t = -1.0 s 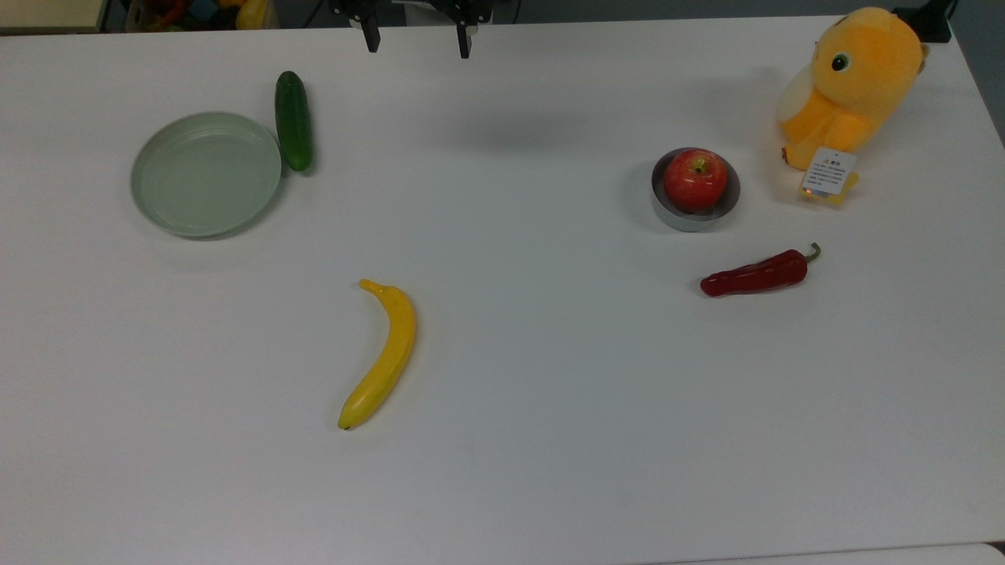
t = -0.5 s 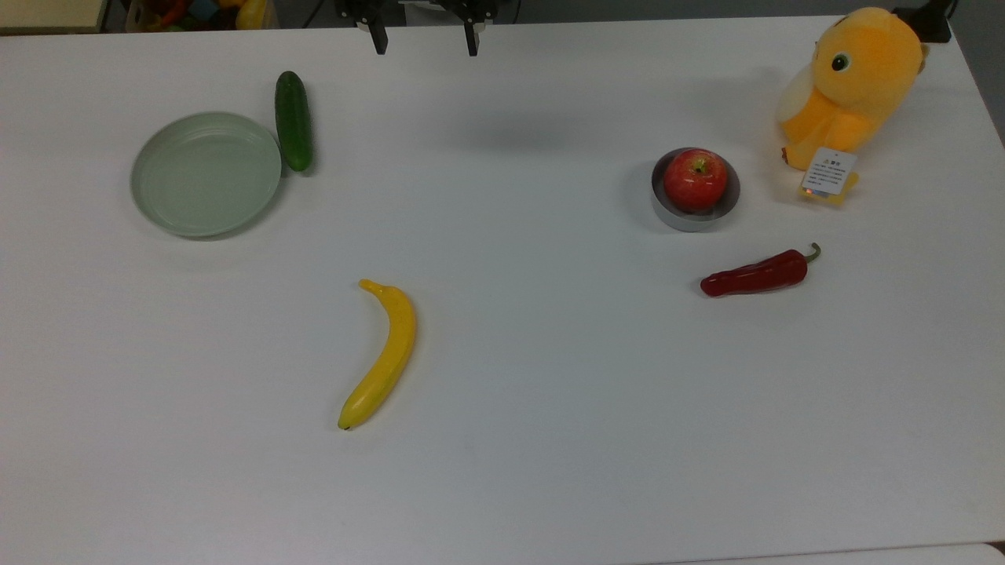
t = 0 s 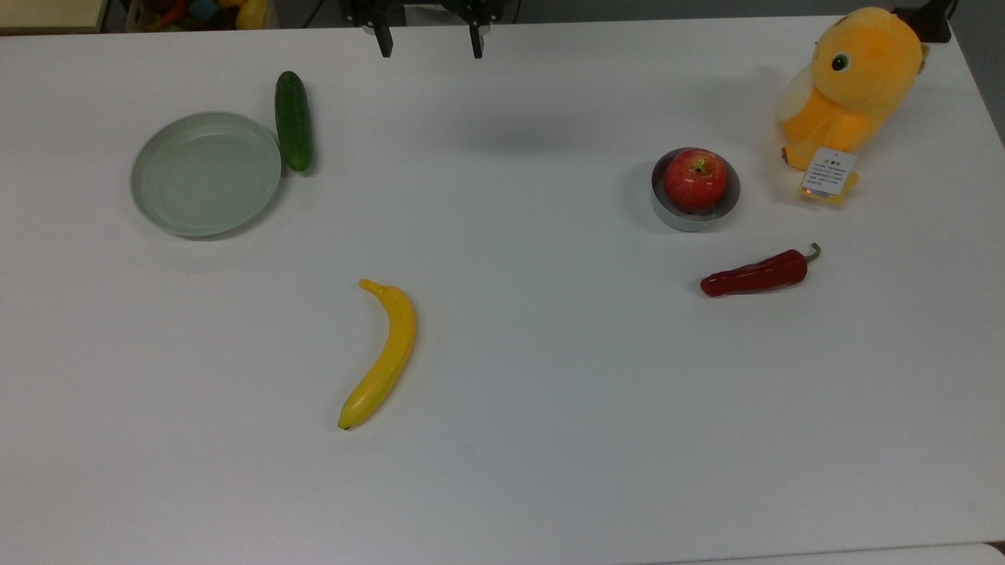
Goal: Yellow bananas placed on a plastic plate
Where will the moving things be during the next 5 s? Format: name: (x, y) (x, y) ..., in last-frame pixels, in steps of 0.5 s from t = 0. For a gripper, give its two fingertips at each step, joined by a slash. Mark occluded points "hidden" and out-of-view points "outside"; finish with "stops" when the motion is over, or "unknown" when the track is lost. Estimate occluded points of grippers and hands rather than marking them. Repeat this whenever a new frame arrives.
yellow banana: (391, 355) (391, 355) (391, 355) (391, 355) (391, 355) (391, 355) (382, 355) (345, 317) (316, 221) (239, 152) (190, 126)
gripper: (391, 52)/(475, 53) (400, 79)/(483, 79) (400, 170)/(481, 172) (379, 263)/(452, 271) (345, 302)/(414, 312) (363, 337)/(421, 343) (378, 346)/(395, 347) (329, 319)/(348, 322) (318, 208)/(337, 212) (243, 135)/(263, 141) (190, 109)/(216, 119)

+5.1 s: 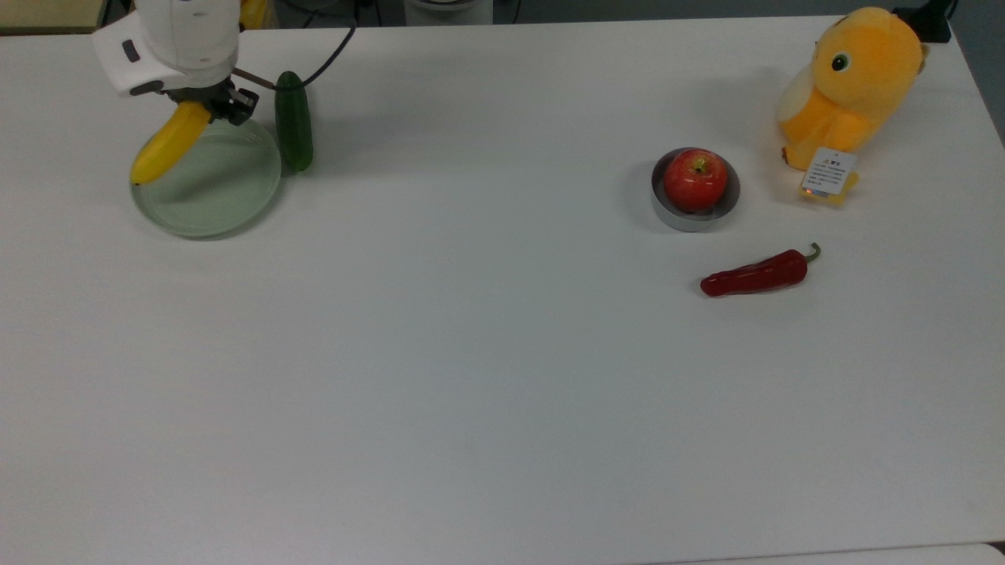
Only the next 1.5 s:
yellow banana: (185, 124) (181, 164) stops
gripper: (185, 106)/(211, 117) (142, 95)/(210, 126) (144, 97)/(214, 128) (271, 89)/(351, 107)

